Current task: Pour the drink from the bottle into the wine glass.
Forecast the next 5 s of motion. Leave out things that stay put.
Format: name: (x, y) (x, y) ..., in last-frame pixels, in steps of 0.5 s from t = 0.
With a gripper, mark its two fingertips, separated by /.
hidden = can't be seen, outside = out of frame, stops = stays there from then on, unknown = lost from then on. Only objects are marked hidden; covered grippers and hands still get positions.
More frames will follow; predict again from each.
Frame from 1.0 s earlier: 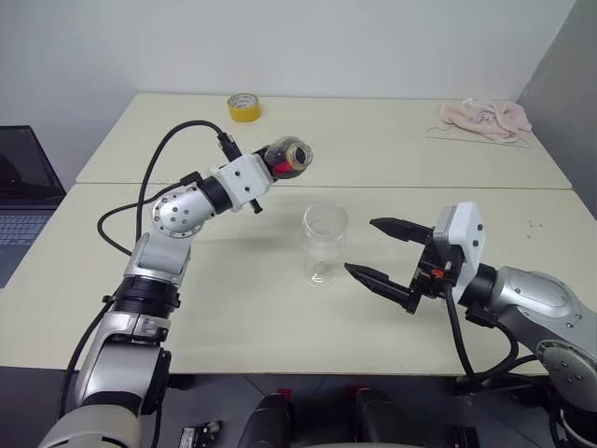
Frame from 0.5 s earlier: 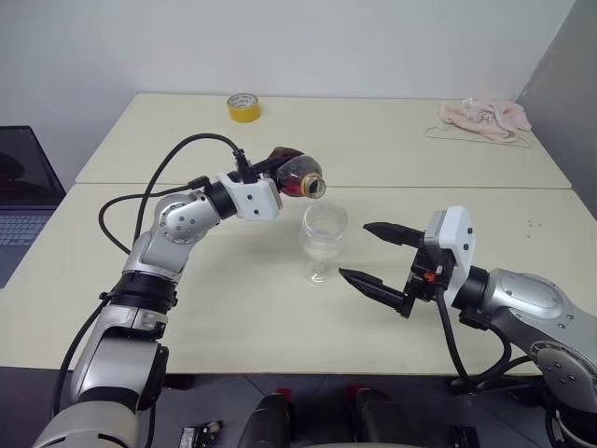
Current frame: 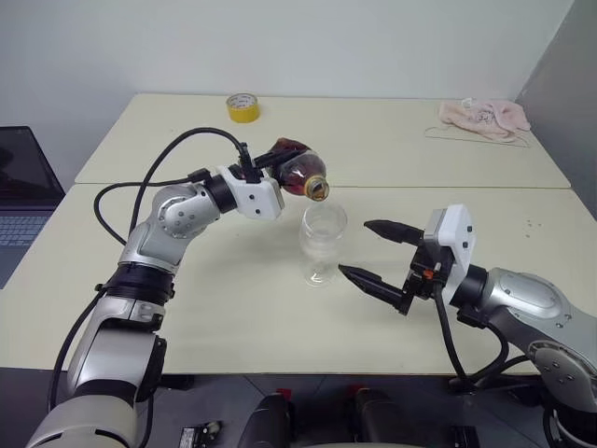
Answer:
plastic bottle of dark drink: (298, 168) (293, 171) (295, 171) (296, 168) (297, 166) (298, 165) (298, 165) (298, 165) (295, 168) (294, 169) (277, 172)
left gripper: (306, 151)/(298, 181) (301, 155)/(294, 184) (303, 154)/(295, 184) (305, 152)/(296, 181) (304, 150)/(296, 179) (304, 148)/(297, 177) (303, 148)/(297, 177) (302, 148)/(297, 177) (301, 151)/(295, 180) (298, 153)/(295, 182) (266, 159)/(283, 183)

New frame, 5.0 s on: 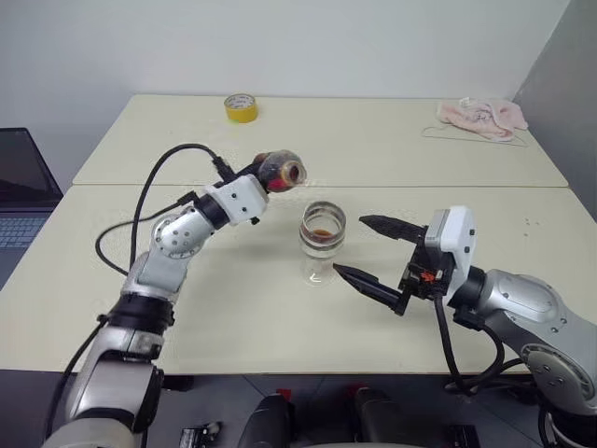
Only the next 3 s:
plastic bottle of dark drink: (277, 172) (225, 195) (211, 208) stops
left gripper: (266, 159)/(283, 183) (207, 191)/(241, 200) (190, 205)/(226, 210) (188, 205)/(229, 212) (185, 203)/(233, 214) (186, 217)/(227, 224) (173, 235)/(216, 239)
right gripper: (359, 218)/(332, 264) (357, 215)/(331, 264) (355, 220)/(334, 271) (359, 209)/(338, 264) (354, 203)/(336, 261) (360, 222)/(341, 273) (402, 238)/(372, 266)

